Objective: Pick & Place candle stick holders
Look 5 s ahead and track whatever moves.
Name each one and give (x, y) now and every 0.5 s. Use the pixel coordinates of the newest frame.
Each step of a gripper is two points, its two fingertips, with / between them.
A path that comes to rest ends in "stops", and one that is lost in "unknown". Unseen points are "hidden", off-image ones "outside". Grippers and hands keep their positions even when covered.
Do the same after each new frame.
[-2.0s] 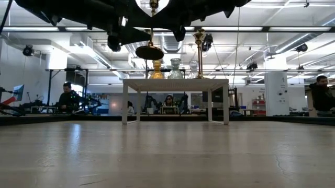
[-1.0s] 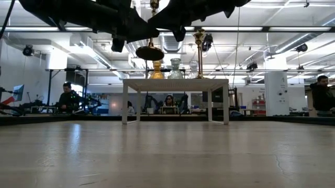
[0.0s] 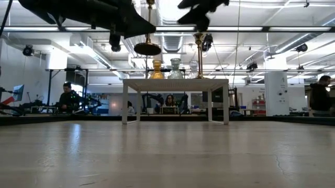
tall brass candlestick holder: (149, 23) (147, 25) (150, 33) (155, 45) (157, 50) (157, 51) (156, 53) (154, 54) stops
robot's left gripper: (148, 23)/(149, 23) (144, 23)/(145, 23) (147, 35)/(148, 34) (153, 43)/(153, 43) (154, 48)/(155, 48) (154, 48)/(155, 48) (154, 51)/(154, 51) (152, 53)/(153, 53) stops
robot's right gripper: (177, 11)/(176, 25) outside/(234, 7) (260, 22)/(258, 29) (262, 39)/(260, 43) (254, 48)/(253, 50) (264, 49)/(263, 52) (262, 67)/(262, 68) (262, 72)/(262, 73) stops

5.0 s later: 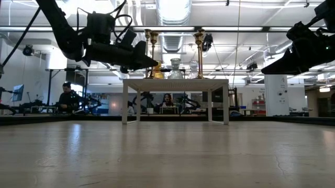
robot's left gripper: (151, 55)/(152, 55) (151, 57)/(151, 56) (150, 57)/(152, 57) (149, 57)/(153, 56) (144, 54)/(149, 52) (127, 35)/(130, 29) (116, 6)/outside outside (80, 18)/(72, 11) (84, 44)/(76, 41) (85, 47)/(78, 45)

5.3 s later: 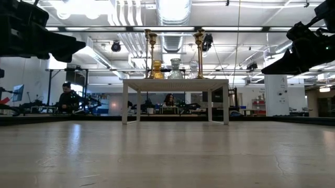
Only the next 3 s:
robot's right gripper: (262, 72)/(262, 73) (262, 73)/(262, 73) (262, 66)/(263, 67) (277, 42)/(273, 44) (265, 47)/(262, 49) (264, 53)/(261, 55) (263, 53)/(261, 54)

